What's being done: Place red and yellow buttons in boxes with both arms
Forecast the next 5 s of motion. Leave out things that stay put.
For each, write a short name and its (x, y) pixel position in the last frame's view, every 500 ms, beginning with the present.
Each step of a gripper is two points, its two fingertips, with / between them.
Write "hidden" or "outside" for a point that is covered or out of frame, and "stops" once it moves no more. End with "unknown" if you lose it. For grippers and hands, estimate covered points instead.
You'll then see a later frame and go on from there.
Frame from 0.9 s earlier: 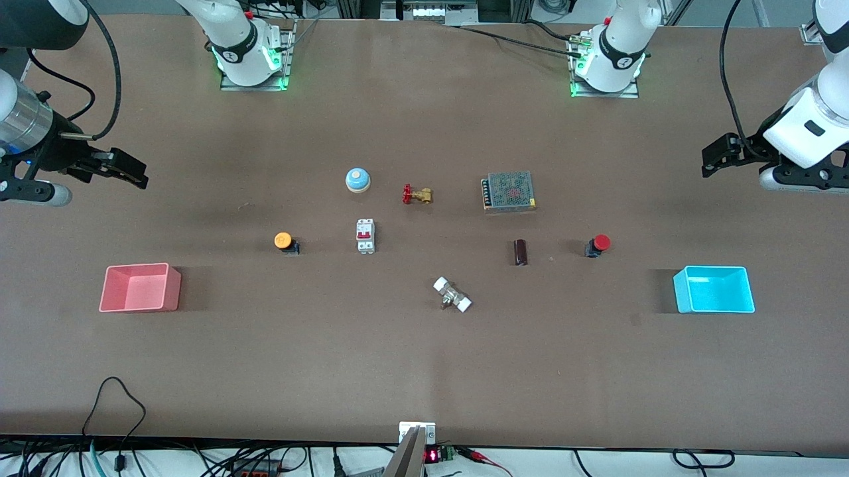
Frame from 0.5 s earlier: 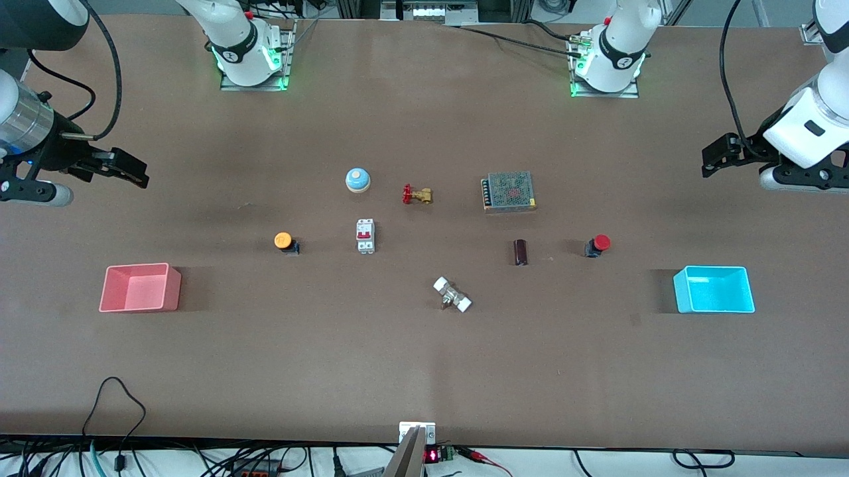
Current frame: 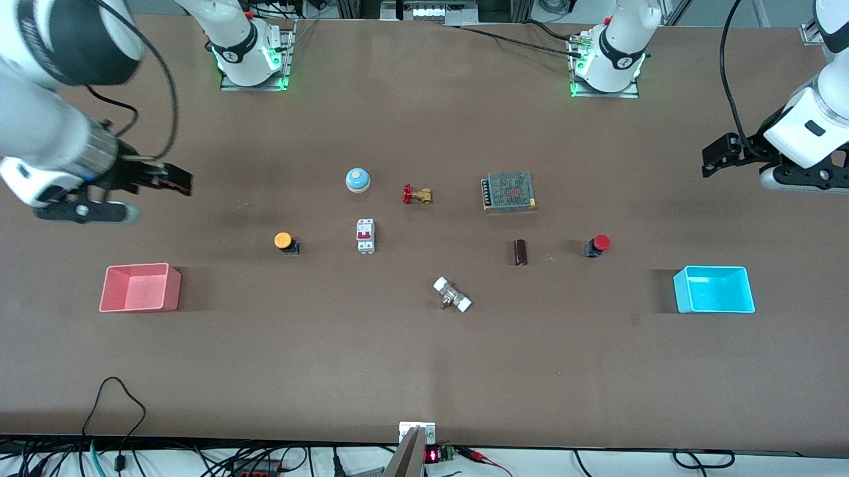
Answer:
yellow button: (287, 244) (287, 244) (287, 244) (287, 244) (287, 244) (287, 244) (287, 244) (247, 242) (162, 244) (122, 268) (125, 285)
red button: (598, 245) (598, 245) (598, 245) (598, 245) (598, 245) hidden hidden hidden (709, 286) (718, 286) (711, 282)
robot's left gripper: (705, 173)/(758, 176) (692, 179)/(742, 182) (670, 223)/(715, 225) (604, 247)/(642, 250) (590, 244)/(625, 247) (580, 247)/(614, 250) (586, 250)/(600, 252) (626, 270)/(641, 272) (704, 294)/(721, 296) (705, 289)/(720, 290) (702, 283)/(716, 283)
robot's right gripper: (137, 189)/(185, 191) (203, 220)/(246, 219) (241, 231)/(279, 228) (259, 240)/(295, 236) (265, 246)/(300, 241) (267, 247)/(301, 241) (280, 247)/(294, 244) (261, 252)/(275, 249) (139, 243)/(157, 238) (109, 274)/(126, 269) (118, 292)/(134, 287)

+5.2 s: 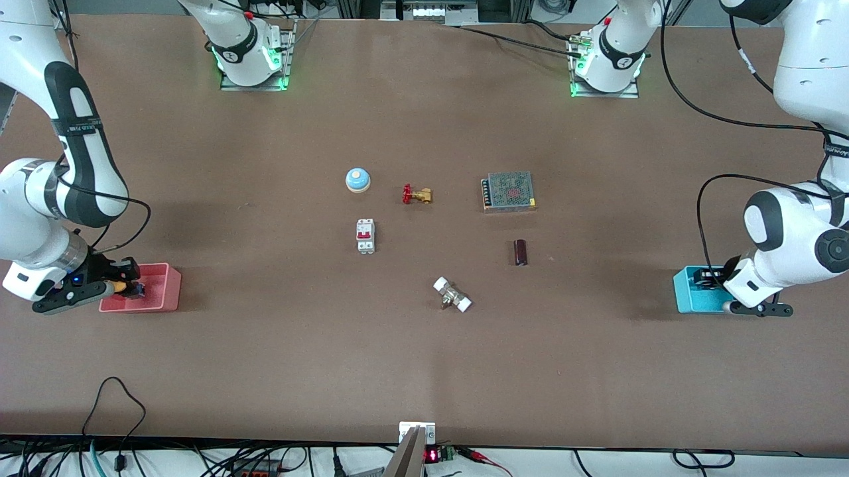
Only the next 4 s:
yellow button: (127, 288) (139, 283) stops
robot's left gripper: (699, 282)/(713, 283) (697, 286)/(727, 287) (724, 280)/(767, 284) (721, 240)/(771, 246) (715, 214)/(766, 221) (715, 190)/(768, 196) (715, 181)/(768, 187) stops
robot's right gripper: (119, 292)/(135, 287) (132, 287)/(147, 282) (134, 286)/(155, 279) (116, 288)/(154, 276) (101, 252)/(145, 240) (77, 194)/(130, 186) (74, 180)/(128, 174) (88, 177)/(141, 176) (93, 175)/(145, 173)

